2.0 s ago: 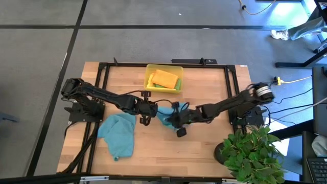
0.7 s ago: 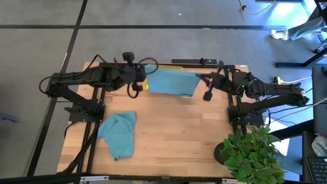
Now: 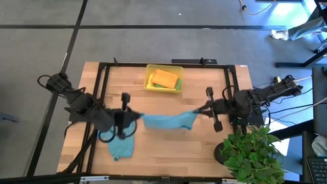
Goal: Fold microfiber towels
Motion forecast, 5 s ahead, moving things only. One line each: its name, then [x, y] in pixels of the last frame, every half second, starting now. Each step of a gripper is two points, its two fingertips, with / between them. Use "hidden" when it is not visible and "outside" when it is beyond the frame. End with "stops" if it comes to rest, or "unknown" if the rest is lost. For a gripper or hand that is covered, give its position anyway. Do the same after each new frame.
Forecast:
blue microfiber towel: [169, 121] [167, 133] [164, 126] [164, 127] [164, 127] [163, 130] [163, 132] [164, 130] [164, 124] stops
robot's left gripper: [143, 114]/[143, 114] [139, 110]/[139, 110] [142, 103]/[142, 103] [143, 97]/[143, 97] [143, 101]/[143, 101] [144, 119]/[144, 119] [142, 129]/[142, 129] [146, 108]/[146, 108] [146, 98]/[146, 98] stops
robot's right gripper: [194, 112]/[194, 112] [193, 111]/[193, 111] [187, 106]/[187, 106] [186, 96]/[186, 96] [184, 103]/[184, 103] [183, 116]/[183, 116] [185, 129]/[185, 129] [184, 107]/[184, 107] [184, 109]/[185, 103] [186, 131]/[186, 129] [185, 139]/[185, 138]

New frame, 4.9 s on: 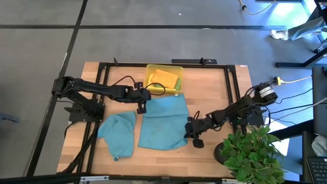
robot's right gripper: [185, 138]/[185, 138] [183, 142]/[182, 141] [185, 151]/[185, 151] [184, 150]/[184, 149] [182, 148]/[181, 148] [185, 153]/[184, 153] [181, 136]/[181, 135] [184, 101]/[185, 96] [180, 96]/[182, 90] [182, 99]/[182, 94] [182, 97]/[182, 97]

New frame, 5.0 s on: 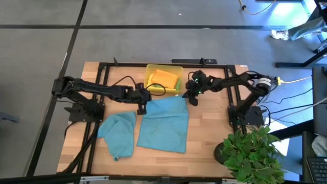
blue microfiber towel: [164, 124] [165, 118] [167, 114] [167, 121] [167, 122] stops
robot's left gripper: [149, 100]/[149, 100] [151, 90]/[151, 90] [146, 92]/[146, 92] [144, 110]/[144, 110] [145, 126]/[145, 126] [144, 133]/[144, 134] [146, 131]/[145, 134] [152, 118]/[152, 120] [148, 110]/[148, 113] [149, 103]/[149, 106] [149, 107]/[149, 109]
robot's right gripper: [182, 97]/[182, 97] [185, 89]/[185, 88] [189, 91]/[189, 90] [187, 115]/[187, 115] [187, 132]/[187, 132] [188, 136]/[188, 136] [188, 136]/[187, 129] [183, 120]/[183, 117] [189, 114]/[189, 114] [190, 121]/[190, 121] [186, 116]/[186, 116]

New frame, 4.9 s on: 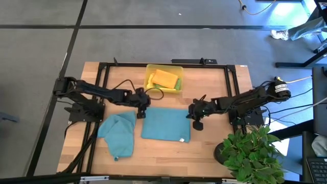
robot's left gripper: [149, 103]/[149, 106] [148, 122]/[148, 122] [149, 111]/[149, 111] [153, 101]/[153, 102] [162, 115]/[161, 117] [168, 136]/[168, 138] [173, 144]/[173, 144] [164, 142]/[164, 142] [158, 137]/[158, 137] [158, 137]/[156, 140] [156, 148]/[154, 152]
robot's right gripper: [186, 118]/[186, 118] [187, 113]/[187, 113] [189, 121]/[189, 121] [191, 136]/[191, 136] [191, 138]/[191, 137] [183, 118]/[183, 118] [178, 108]/[178, 108] [176, 103]/[176, 103] [179, 109]/[179, 109] [180, 113]/[180, 111] [184, 140]/[181, 133]

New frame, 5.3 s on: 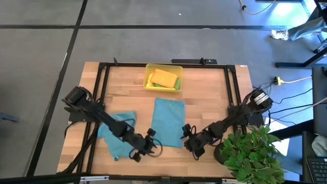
robot's left gripper: [156, 148]/[154, 152] [154, 140]/[153, 144] [154, 140]/[153, 144] [155, 137]/[153, 142] [155, 135]/[152, 142] [153, 135]/[152, 142] [155, 138]/[154, 146] [152, 135]/[152, 142] [153, 140]/[153, 147] [154, 136]/[154, 141] [154, 137]/[154, 137]
robot's right gripper: [185, 146]/[181, 139] [182, 147]/[178, 140] [179, 145]/[178, 143] [175, 137]/[175, 137] [173, 127]/[173, 127] [172, 123]/[172, 123] [172, 124]/[172, 124] [172, 124]/[172, 124] [172, 125]/[172, 125] [172, 126]/[172, 126] [174, 131]/[174, 130]

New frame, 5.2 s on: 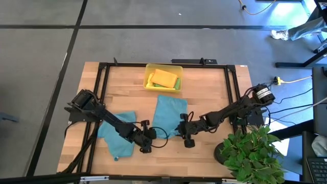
blue microfiber towel: [169, 117] [169, 117] [170, 117] [169, 122] [165, 129] [165, 126] [166, 122] [168, 117] [168, 116] [169, 115] [171, 112]
robot's left gripper: [155, 137]/[155, 137] [155, 137]/[155, 137] [154, 137]/[154, 137] [153, 141]/[153, 141] [153, 148]/[153, 148] [152, 128]/[152, 128] [152, 116]/[152, 116] [154, 110]/[153, 112] [154, 105]/[154, 108] [162, 120]/[162, 123] [162, 125]/[161, 128]
robot's right gripper: [176, 136]/[175, 131] [177, 140]/[175, 131] [175, 136]/[175, 134] [178, 141]/[178, 141] [179, 144]/[179, 144] [175, 125]/[175, 125] [176, 114]/[176, 114] [177, 108]/[178, 106] [176, 107]/[178, 103] [177, 110]/[177, 107] [178, 105]/[179, 103]

